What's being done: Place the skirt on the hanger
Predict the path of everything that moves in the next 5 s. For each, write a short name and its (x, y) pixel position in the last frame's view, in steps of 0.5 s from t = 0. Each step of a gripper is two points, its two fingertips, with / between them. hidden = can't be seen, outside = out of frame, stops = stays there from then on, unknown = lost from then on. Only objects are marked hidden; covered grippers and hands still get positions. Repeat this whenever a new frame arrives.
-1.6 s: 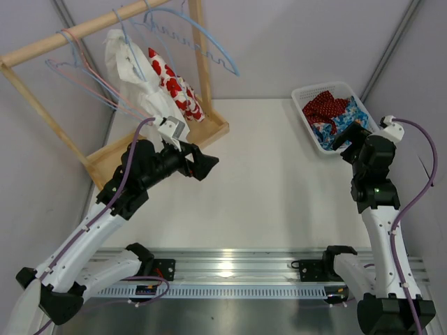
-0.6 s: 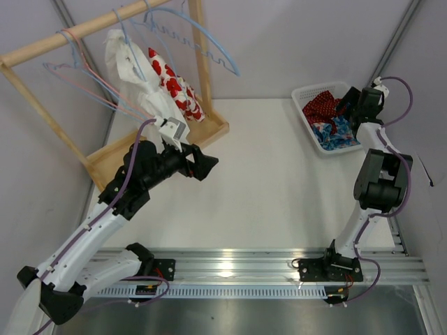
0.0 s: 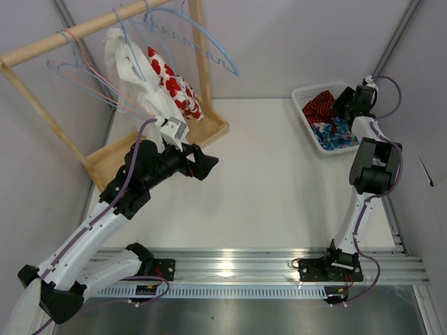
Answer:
red polka-dot skirt: (324, 110) (324, 110) (323, 110) (319, 90) (292, 113) (264, 187) (262, 212) (268, 213) stops
robot's left gripper: (197, 148)/(217, 159) (196, 149)/(217, 159) (195, 149)/(216, 160) (199, 151)/(218, 163) (200, 152)/(218, 165) (197, 152)/(216, 164) (223, 175)/(244, 184) (220, 216)/(241, 212) (229, 222)/(246, 216) (229, 222)/(244, 216) (238, 218)/(239, 218)
robot's right gripper: (331, 106)/(340, 112) (324, 110)/(335, 117) (327, 106)/(327, 106) (333, 43)/(333, 43) (315, 36)/(315, 36) (281, 144)/(281, 144) (318, 173)/(318, 173) (328, 180)/(328, 180) stops

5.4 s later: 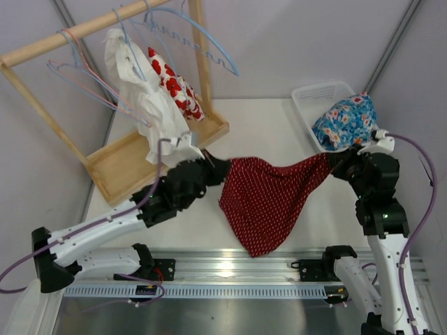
red polka-dot skirt: (269, 198) (270, 158) (264, 153) (272, 111) (264, 157) (266, 205) (266, 207) (266, 207) (268, 195) (268, 189) (267, 188)
robot's left gripper: (229, 162)/(229, 162) (191, 117)/(191, 117) (203, 118)/(203, 118) (210, 84)/(210, 84) (222, 164)/(222, 164) (210, 202)/(227, 216) (217, 193)/(232, 195) (220, 193)/(220, 193) (223, 185)/(223, 185) (234, 159)/(234, 158) (228, 192)/(242, 196)
robot's right gripper: (331, 154)/(331, 154) (356, 108)/(356, 108) (341, 103)/(341, 103) (347, 63)/(347, 63) (323, 147)/(323, 147) (312, 182)/(334, 189) (290, 179)/(301, 183) (283, 180)/(283, 180) (279, 161)/(279, 161) (285, 142)/(285, 142) (287, 156)/(300, 161)

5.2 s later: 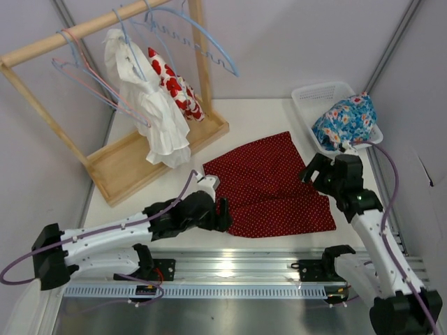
red polka-dot skirt: (267, 188) (267, 188) (267, 188) (263, 191) (256, 193) (250, 194) (247, 194) (245, 195) stops
robot's left gripper: (214, 217)/(231, 221) (223, 227)/(241, 232) (235, 227)/(237, 228) (222, 224)/(222, 224) (200, 216)/(200, 216) (194, 212)/(194, 212) (189, 209)/(189, 209) (181, 205)/(181, 205) (181, 204)/(181, 204) (180, 202)/(180, 202) (178, 191)/(178, 191)
robot's right gripper: (300, 174)/(318, 182) (308, 191)/(327, 205) (312, 195)/(329, 210) (312, 196)/(329, 212) (299, 205)/(314, 217) (288, 216)/(301, 225) (283, 222)/(296, 229) (277, 223)/(292, 228) (275, 224)/(287, 226) (276, 230)/(281, 231) (270, 222)/(270, 222)

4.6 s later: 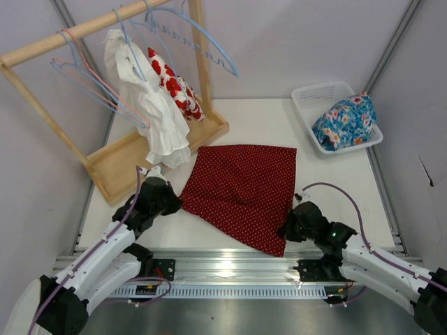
red polka-dot skirt: (244, 195) (242, 192) (234, 207) (232, 211) (232, 211) (243, 202) (257, 190) (267, 182) stops
blue floral garment: (346, 122) (346, 122) (346, 122) (346, 122) (346, 122) (348, 121) (351, 120) (354, 119) stops
white plastic basket: (336, 118) (336, 118) (336, 118) (336, 118) (336, 118) (338, 117) (341, 116) (344, 115) stops
robot's left gripper: (180, 202)/(180, 202) (177, 194)/(177, 194) (153, 209)/(171, 199) (180, 189)/(184, 188) (196, 204)/(196, 204) (204, 217)/(204, 217) (229, 211)/(229, 211) (239, 205)/(239, 205) (232, 184)/(243, 188) (231, 163)/(253, 167) (219, 152)/(243, 156)
robot's right gripper: (278, 233)/(278, 233) (268, 228)/(268, 228) (265, 258)/(275, 257) (270, 210)/(271, 210) (274, 195)/(274, 195) (280, 185)/(280, 185) (292, 168)/(292, 168) (299, 158)/(299, 158) (269, 143)/(277, 143) (285, 142)/(307, 144) (290, 149)/(312, 153)

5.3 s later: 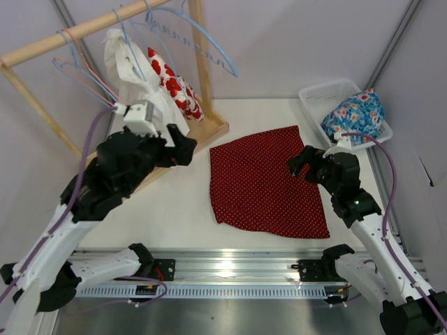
light blue wire hanger: (95, 85) (95, 85) (95, 85) (93, 86) (87, 88) (78, 90) (74, 99) (67, 118) (59, 127) (57, 108) (146, 96)
robot's left gripper: (169, 140)/(197, 141) (98, 144)/(129, 132) (100, 122)/(125, 108) (95, 116)/(117, 103) (93, 118)/(107, 109) (88, 105)/(88, 105) (90, 104)/(90, 104) (82, 143)/(82, 143) (59, 160)/(59, 160) (56, 148)/(56, 148) (139, 113)/(139, 113)
robot's right gripper: (289, 160)/(310, 165) (287, 165)/(308, 170) (287, 168)/(307, 173) (287, 169)/(307, 174) (287, 170)/(307, 174) (287, 170)/(307, 174) (285, 169)/(306, 173) (284, 168)/(304, 172) (285, 169)/(306, 173) (292, 168)/(313, 174) (309, 166)/(330, 176)

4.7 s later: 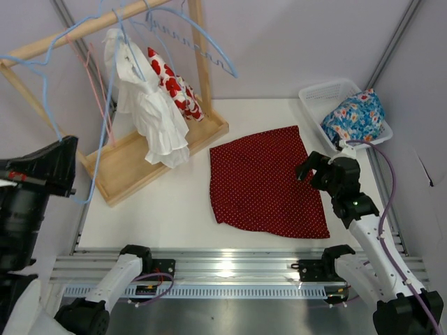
light blue wire hanger: (71, 91) (185, 99) (249, 123) (231, 159) (216, 169) (202, 178) (200, 182) (198, 186) (194, 190) (188, 193) (187, 193)
robot's left gripper: (75, 133)/(75, 133) (175, 109)/(175, 109) (247, 150)/(247, 150) (221, 172)/(221, 172) (199, 189)/(199, 189) (196, 195)/(196, 195) (199, 198)/(199, 198) (189, 205)/(189, 205) (191, 204)/(193, 204) (175, 201)/(199, 199) (209, 214)/(226, 216)
robot's right gripper: (297, 168)/(318, 175) (310, 167)/(330, 178) (319, 171)/(339, 184) (308, 180)/(327, 192) (299, 184)/(316, 194) (292, 186)/(310, 194) (290, 186)/(308, 194) (291, 187)/(309, 196) (292, 186)/(310, 195) (303, 185)/(323, 197) (317, 190)/(333, 208)

